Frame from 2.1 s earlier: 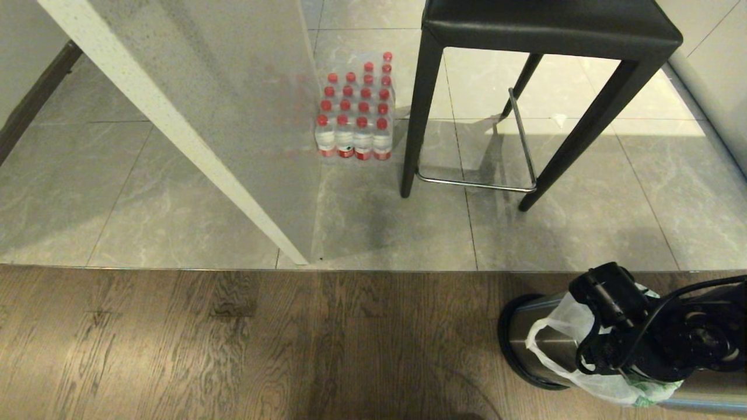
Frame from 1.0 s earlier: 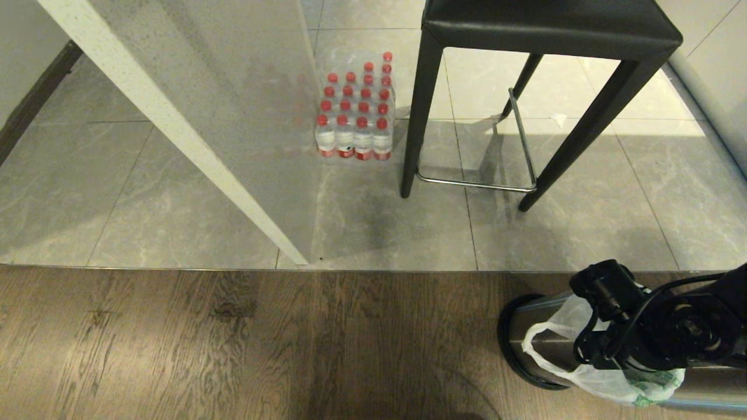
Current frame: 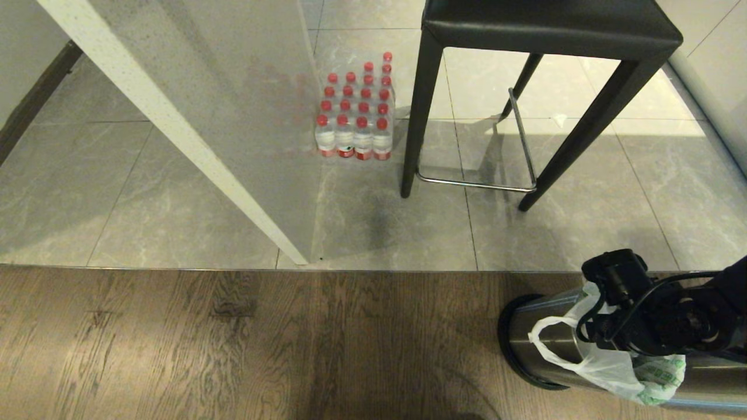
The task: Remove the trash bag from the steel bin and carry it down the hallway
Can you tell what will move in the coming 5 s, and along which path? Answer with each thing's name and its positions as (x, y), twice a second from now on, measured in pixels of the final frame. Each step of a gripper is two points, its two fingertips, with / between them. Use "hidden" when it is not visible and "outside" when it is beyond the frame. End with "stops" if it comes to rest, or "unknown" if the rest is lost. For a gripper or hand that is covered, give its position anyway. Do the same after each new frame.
white plastic trash bag with green print: (613, 344) (616, 342) (620, 341) (622, 340) (624, 339) (626, 339) (627, 339) (627, 339) (627, 339) (627, 337) (630, 334)
robot's right gripper: (597, 327)/(670, 329) (605, 325)/(679, 329) (616, 330)/(691, 340) (605, 319)/(675, 333) (610, 323)/(679, 337) (598, 318)/(661, 335) (598, 316)/(648, 331) (622, 317)/(624, 318) (630, 309)/(632, 309) (658, 306)/(660, 307) (710, 291)/(712, 292)

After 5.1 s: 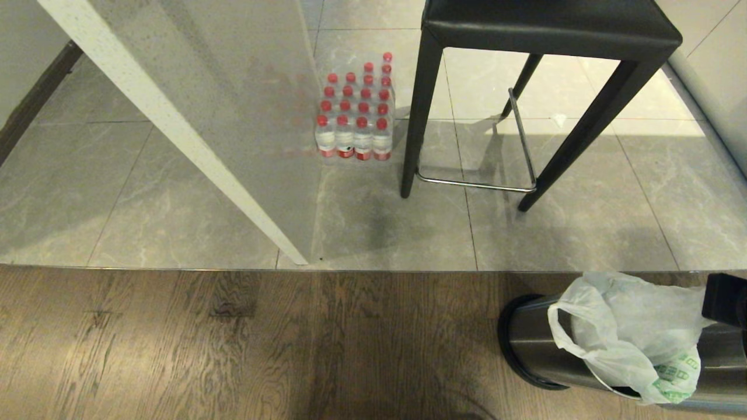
robot's right gripper: (714, 296)/(716, 297) (708, 318)/(710, 319) (681, 331)/(683, 332) (650, 314)/(652, 314) (650, 318)/(659, 318) (643, 313)/(693, 316) (649, 324)/(721, 327) (639, 323)/(720, 326) (608, 329)/(684, 328) (573, 355)/(640, 346) (566, 341)/(629, 325)

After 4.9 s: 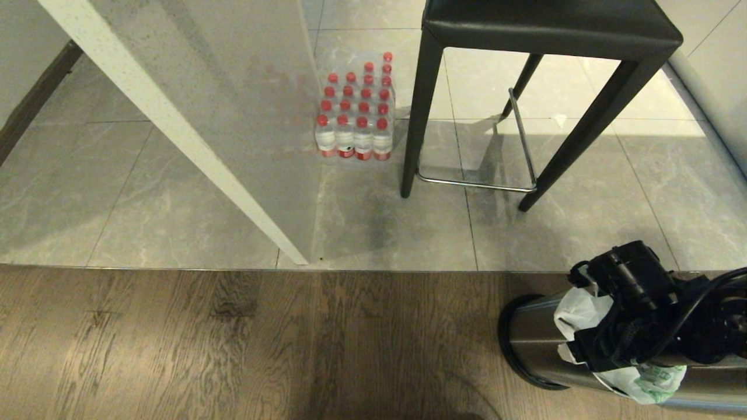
robot's right gripper: (564, 345)/(627, 331) (562, 318)/(623, 301) (578, 309)/(643, 292) (602, 306)/(674, 287) (602, 317)/(674, 300) (587, 323)/(655, 304) (576, 313)/(638, 289) (587, 307)/(646, 280) (598, 283)/(660, 261) (610, 282)/(675, 261) (628, 298)/(700, 283)

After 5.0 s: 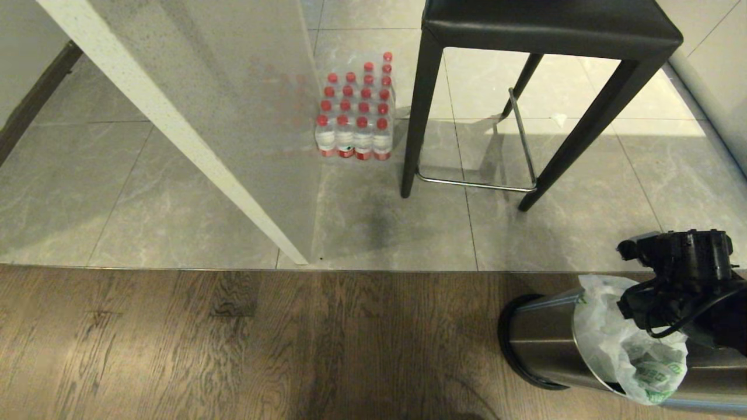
white plastic trash bag with green print: (630, 338) (632, 338) (634, 338) (644, 336) (655, 334) stops
robot's right gripper: (628, 298)/(700, 283) (662, 311)/(725, 306) (690, 305)/(693, 305) (705, 303)/(708, 303) (738, 287)/(741, 287) outside (717, 269)/(719, 268) stops

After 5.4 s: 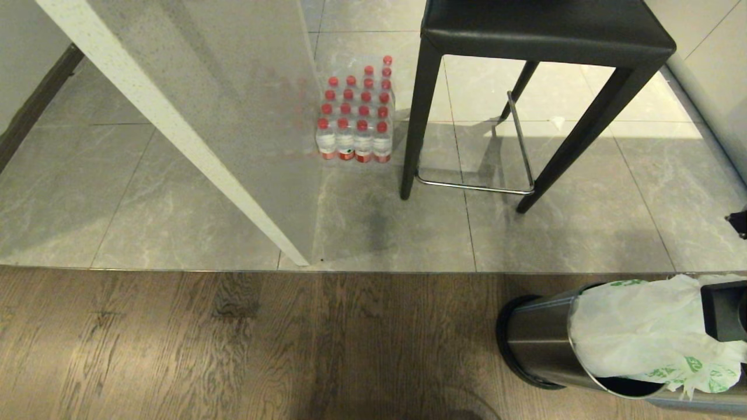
white plastic trash bag with green print: (658, 334) (658, 334) (658, 334) (658, 334) (658, 334) (658, 337) (664, 349) (677, 369) (682, 386) (669, 407) (671, 384)
robot's right gripper: (712, 272)/(715, 272) (712, 272)/(715, 272) (712, 272)/(715, 272) (712, 272)/(715, 272) (712, 270)/(715, 270) (712, 270)/(715, 270) outside outside stops

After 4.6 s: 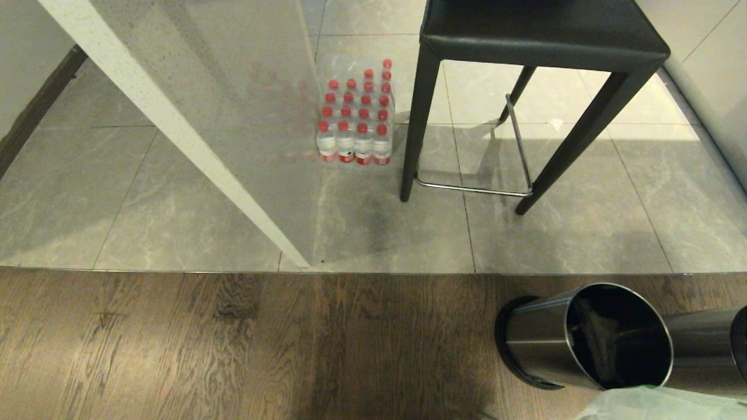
white plastic trash bag with green print: (665, 412) (673, 377) (662, 363) (664, 379) (668, 385) (667, 387) (664, 387) (656, 386) stops

